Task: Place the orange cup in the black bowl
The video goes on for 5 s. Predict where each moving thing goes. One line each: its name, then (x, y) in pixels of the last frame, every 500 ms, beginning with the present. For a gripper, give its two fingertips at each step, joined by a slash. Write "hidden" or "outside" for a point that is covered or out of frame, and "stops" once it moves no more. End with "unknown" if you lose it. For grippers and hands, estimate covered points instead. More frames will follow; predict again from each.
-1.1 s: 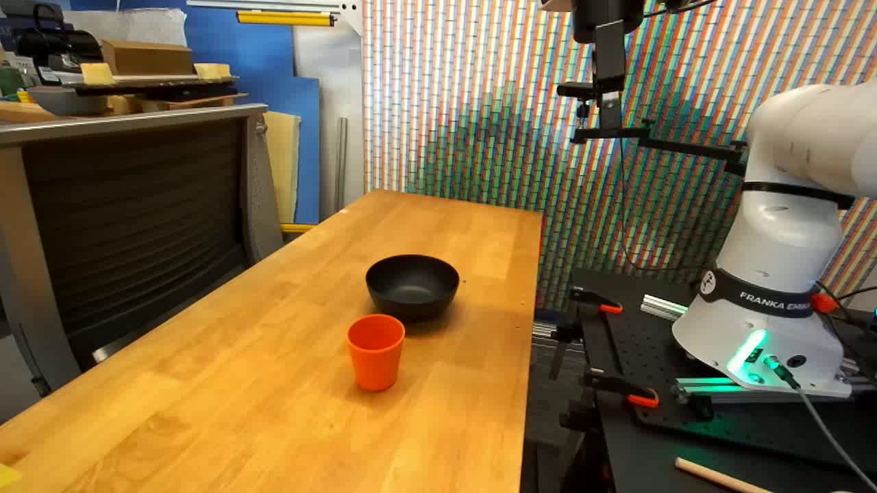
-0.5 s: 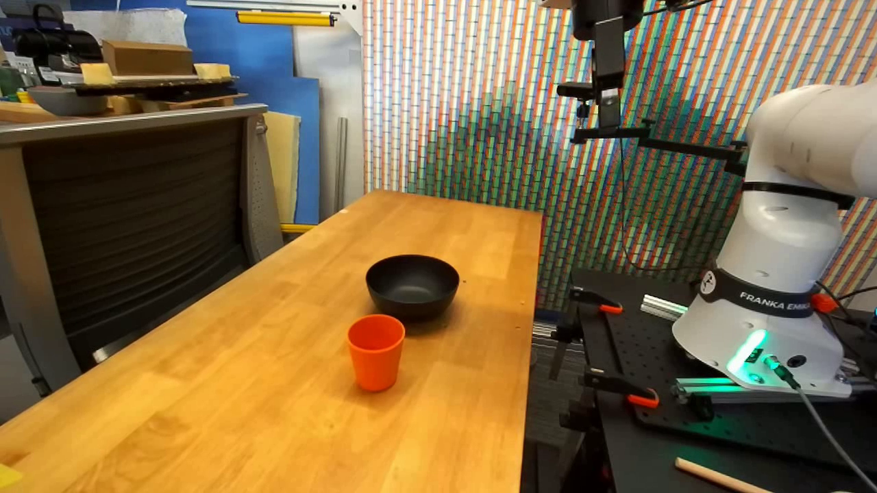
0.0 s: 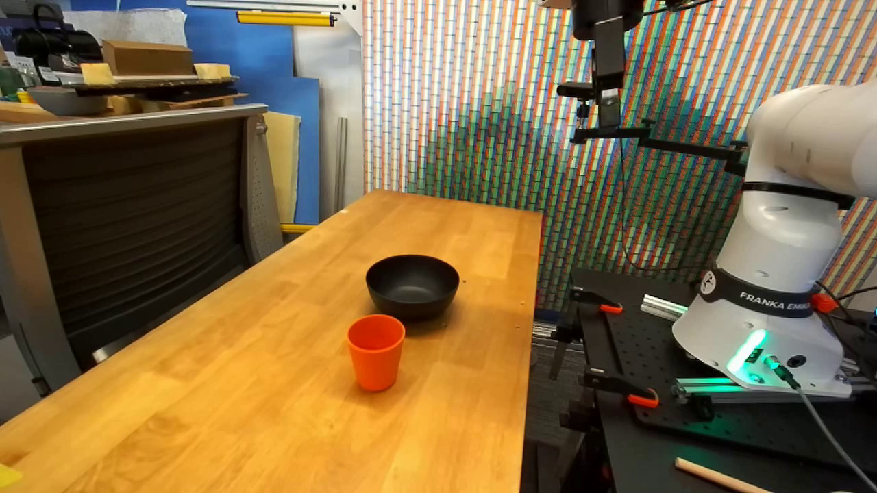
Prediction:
orange cup: (375, 352) (375, 352) (375, 352) (375, 352) (375, 352) (375, 352) (375, 352) (375, 352) (368, 343) (359, 332) (360, 238)
gripper: (606, 133)/(608, 129) (606, 133)/(608, 129) (606, 133)/(608, 129) (578, 149)/(573, 151) (485, 203)/(462, 222) (413, 244)/(380, 275) (397, 277)/(360, 312) (410, 293)/(374, 327) (402, 317)/(387, 331) (385, 320)/(382, 322) (384, 224)/(382, 225)

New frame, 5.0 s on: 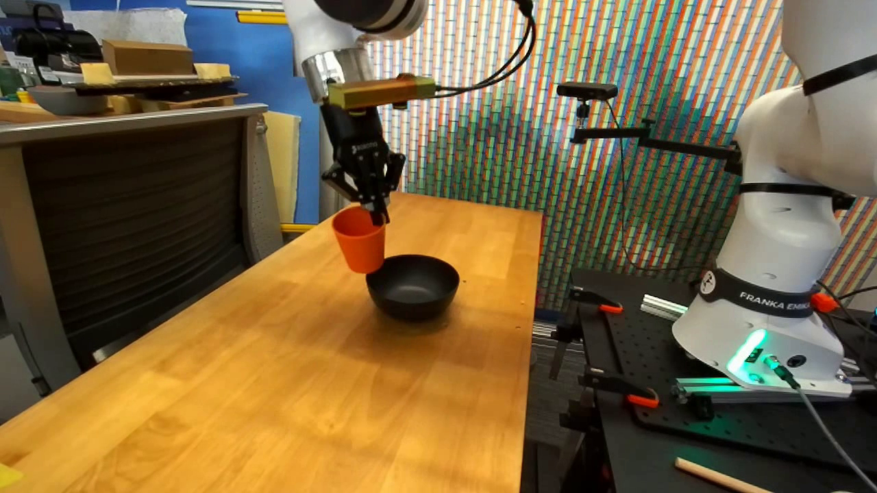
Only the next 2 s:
orange cup: (360, 238) (406, 249) (426, 273) stops
gripper: (384, 224)/(382, 225) (429, 228)/(426, 229) (447, 260)/(445, 261) (443, 266)/(432, 270) (455, 209)/(419, 218)

